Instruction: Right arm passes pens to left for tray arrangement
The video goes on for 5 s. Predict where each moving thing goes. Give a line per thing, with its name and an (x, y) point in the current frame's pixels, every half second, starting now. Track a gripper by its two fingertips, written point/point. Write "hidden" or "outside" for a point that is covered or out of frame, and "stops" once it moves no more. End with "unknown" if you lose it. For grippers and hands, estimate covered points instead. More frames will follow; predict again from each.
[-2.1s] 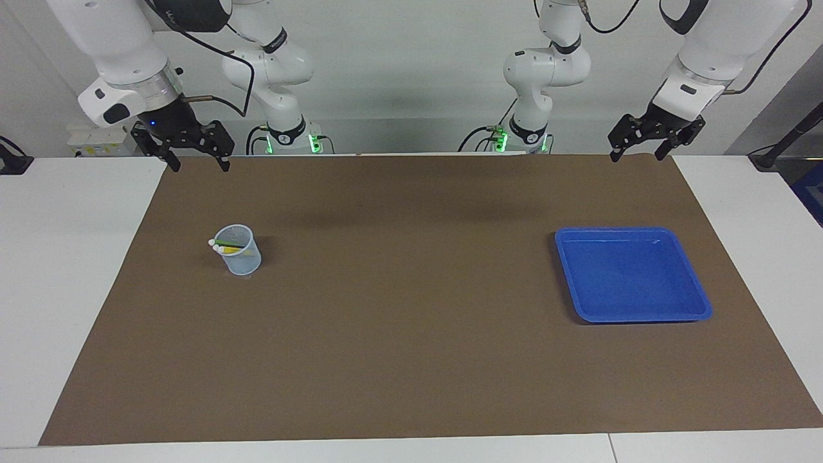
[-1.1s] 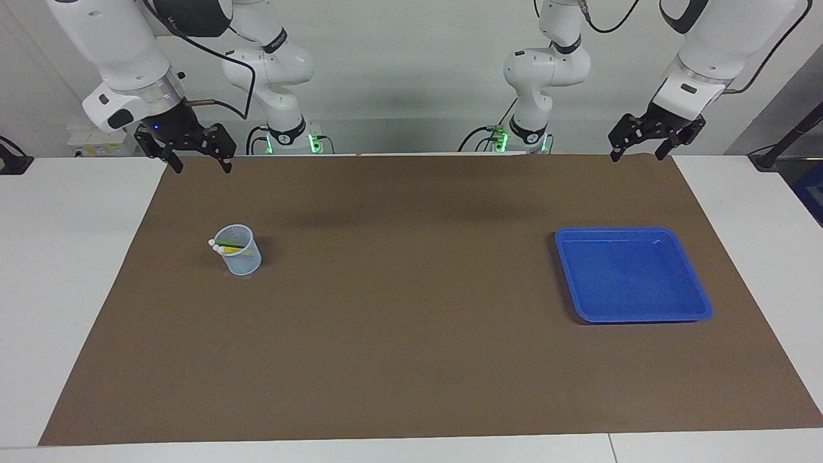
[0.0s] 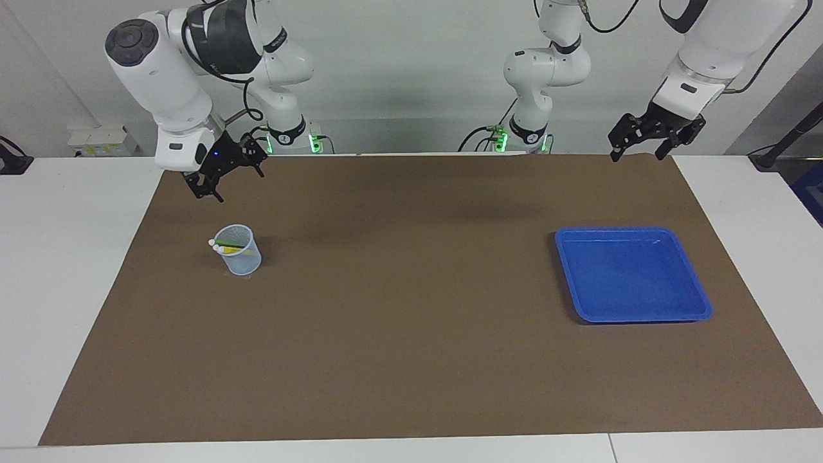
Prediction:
yellow pen: (231, 253) (231, 253) (231, 253) (231, 253) (231, 253) (231, 253) (231, 252) (232, 244) (238, 224) (249, 178) (339, 159)
robot's left gripper: (617, 157)/(659, 155) (617, 158)/(659, 155) (612, 159)/(652, 157) (577, 166)/(603, 162) (535, 170)/(548, 160) (508, 172)/(510, 159) (497, 170)/(498, 156) (495, 171)/(493, 155) (494, 168)/(488, 151) (476, 182)/(467, 166) (467, 183)/(453, 163)
robot's right gripper: (222, 198)/(259, 175) (227, 242)/(249, 210) (229, 260)/(242, 227) (220, 261)/(232, 234) (224, 258)/(233, 238) (219, 258)/(229, 238) (221, 256)/(228, 240) (223, 246)/(227, 239) (225, 219)/(229, 212) (236, 171)/(240, 164) (330, 149)/(336, 143)

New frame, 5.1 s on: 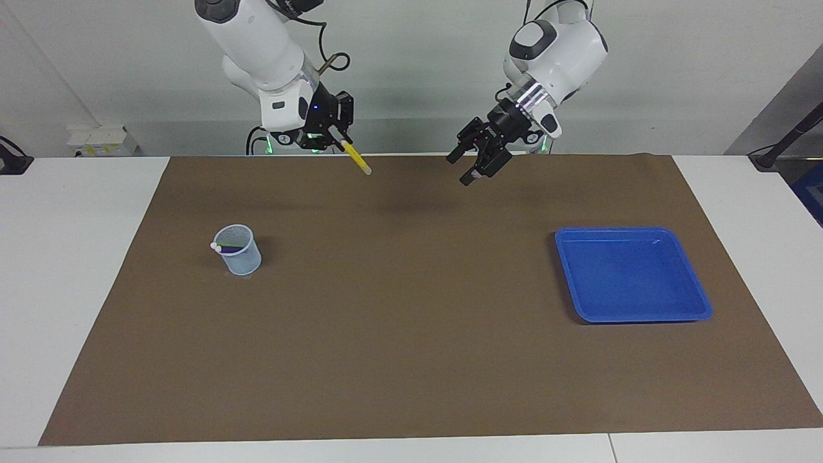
yellow pen: (355, 156) (400, 148) (414, 141) (411, 136) (410, 137) (410, 139) stops
robot's left gripper: (464, 182)/(450, 162) (451, 178)/(437, 155) (428, 168)/(418, 145) (433, 159)/(427, 134) (423, 153)/(420, 128) (417, 148)/(414, 125) (414, 153)/(410, 131) (412, 151)/(409, 138) (416, 152)/(414, 145) stops
robot's right gripper: (343, 147)/(349, 141) (391, 140)/(398, 135) (406, 136)/(413, 131) (406, 136)/(413, 132) (407, 138)/(414, 134) (407, 141)/(414, 136) (407, 141)/(414, 136) (407, 142)/(414, 137) (407, 136)/(414, 131) stops

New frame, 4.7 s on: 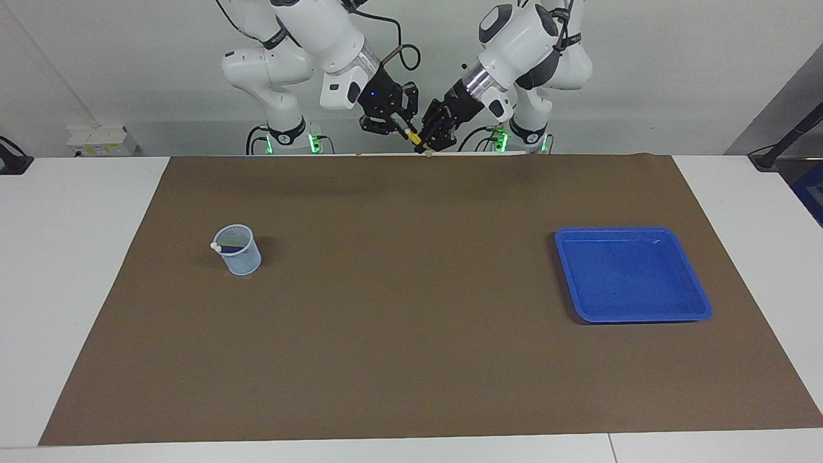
yellow pen: (414, 138) (418, 141) (414, 133) (425, 137) (461, 145) (522, 161) (585, 175) (596, 205) (597, 232) (597, 249) (592, 262)
robot's left gripper: (416, 151)/(414, 145) (415, 149)/(413, 142) (410, 141)/(409, 136) (420, 144)/(419, 139) (456, 152)/(459, 148) (516, 165)/(521, 163) (577, 174)/(584, 173) (592, 204)/(598, 203) (591, 232)/(597, 232) (591, 249)/(598, 249) (588, 264)/(594, 264)
robot's right gripper: (407, 135)/(414, 130) (407, 137)/(416, 131) (389, 147)/(423, 124) (336, 171)/(374, 154) (249, 201)/(284, 177) (232, 243)/(254, 212) (216, 265)/(234, 236) (214, 270)/(228, 245) (216, 260)/(229, 237) (220, 255)/(228, 242) (220, 250)/(224, 243)

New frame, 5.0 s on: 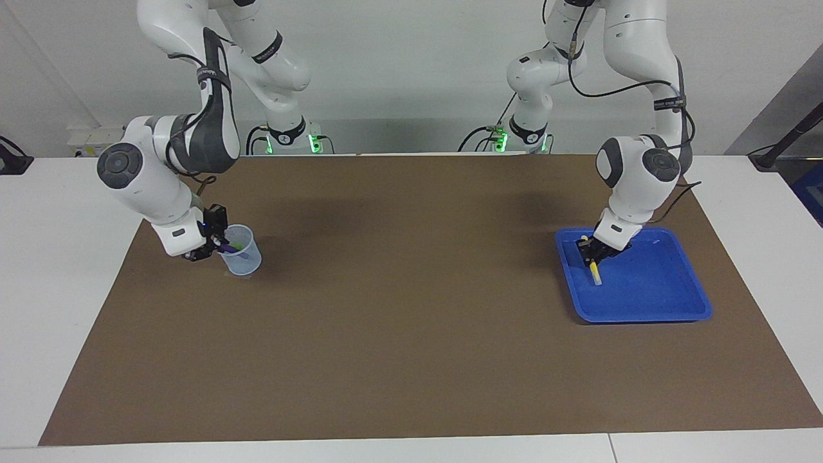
purple pen: (230, 251) (230, 229) (290, 201) (347, 181) (395, 174) (429, 166) (433, 167) (450, 170) stops
robot's left gripper: (588, 265)/(594, 264) (589, 273)/(595, 272) (583, 273)/(601, 272) (583, 265)/(613, 260) (586, 240)/(615, 229) (577, 202)/(591, 181) (548, 187)/(548, 158) (500, 181)/(498, 150) (471, 182)/(470, 156) (456, 184)/(454, 158) (449, 183)/(446, 160)
robot's right gripper: (220, 250)/(224, 243) (213, 219)/(217, 213) (258, 180)/(264, 173) (325, 167)/(331, 161) (384, 160)/(390, 155) (412, 152)/(418, 147) (416, 153)/(423, 149) (434, 157)/(441, 153) stops

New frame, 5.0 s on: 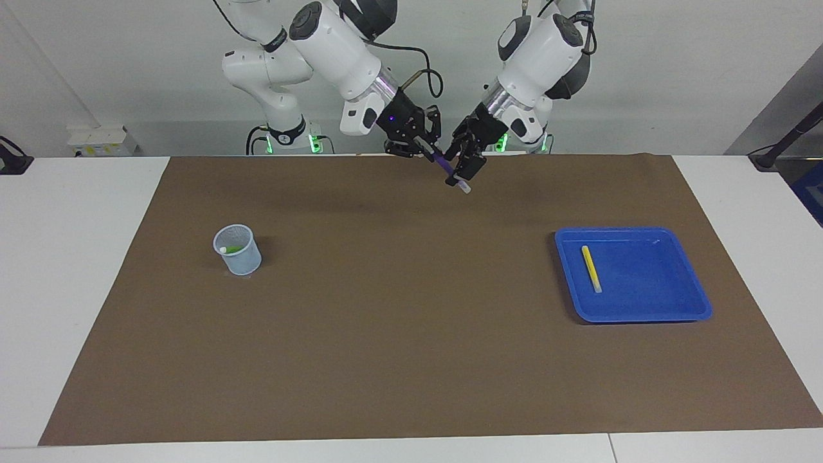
purple pen: (450, 170) (450, 169) (450, 168) (449, 165) (487, 166) (544, 172) (606, 181) (624, 212) (634, 240) (634, 260) (629, 272)
robot's left gripper: (449, 183)/(446, 160) (446, 178)/(445, 171) (445, 176)/(444, 171) (444, 172)/(444, 167) (476, 169)/(478, 165) (538, 174)/(542, 171) (600, 177)/(606, 176) (623, 207)/(629, 206) (629, 236)/(636, 235) (627, 259)/(634, 258) (625, 271)/(632, 271)
robot's right gripper: (434, 158)/(440, 153) (434, 158)/(440, 153) (434, 158)/(440, 153) (418, 166)/(443, 148) (341, 189)/(378, 175) (247, 209)/(285, 195) (203, 225)/(243, 220) (201, 245)/(240, 239) (204, 248)/(236, 243) (210, 251)/(234, 247) (217, 251)/(228, 250)

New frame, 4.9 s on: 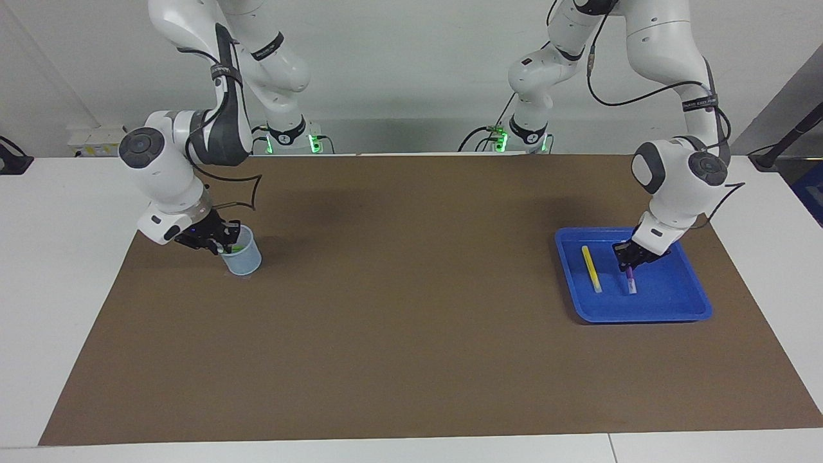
green pen: (235, 253) (228, 237) (227, 217) (263, 175) (330, 181) (391, 186) (418, 188) (420, 183) (434, 181) stops
robot's left gripper: (624, 269)/(631, 269) (628, 273)/(636, 273) (621, 273)/(643, 273) (619, 267)/(651, 265) (617, 249)/(651, 245) (583, 224)/(610, 207) (556, 199)/(566, 173) (511, 201)/(510, 172) (467, 201)/(463, 173) (437, 192)/(434, 167) (434, 191)/(431, 169)
robot's right gripper: (216, 251)/(229, 249) (217, 247)/(225, 245) (200, 209)/(209, 207) (250, 170)/(258, 168) (315, 173)/(321, 172) (373, 175)/(378, 175) (397, 176)/(400, 177) (397, 172)/(399, 172) (411, 169)/(414, 168) stops

